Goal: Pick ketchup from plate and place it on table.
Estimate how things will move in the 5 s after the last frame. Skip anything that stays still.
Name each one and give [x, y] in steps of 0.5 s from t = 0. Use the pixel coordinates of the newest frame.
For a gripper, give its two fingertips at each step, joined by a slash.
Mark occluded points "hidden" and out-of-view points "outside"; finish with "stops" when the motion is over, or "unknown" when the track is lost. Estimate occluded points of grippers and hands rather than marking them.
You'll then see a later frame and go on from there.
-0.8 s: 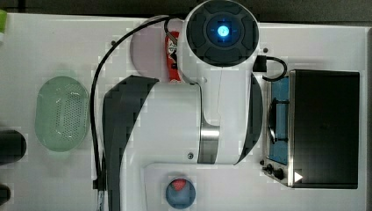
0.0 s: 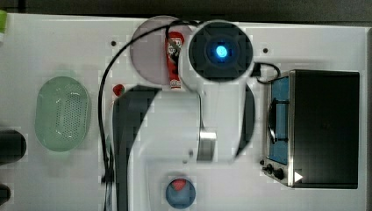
robot gripper: [187, 76]/[221, 76] [177, 67]/[206, 67] [167, 59]/[191, 59] [163, 58]/[185, 58] [164, 59]/[185, 60] [166, 60]/[183, 61] [168, 60]/[182, 61] [172, 64]/[186, 65] [180, 83]/[194, 84] [188, 101]/[202, 102] [193, 116]/[208, 116]

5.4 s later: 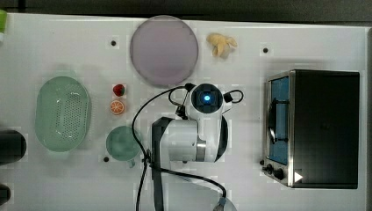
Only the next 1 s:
robot gripper: [190, 116]/[210, 117] [195, 110]/[221, 111] [205, 101]/[238, 102]

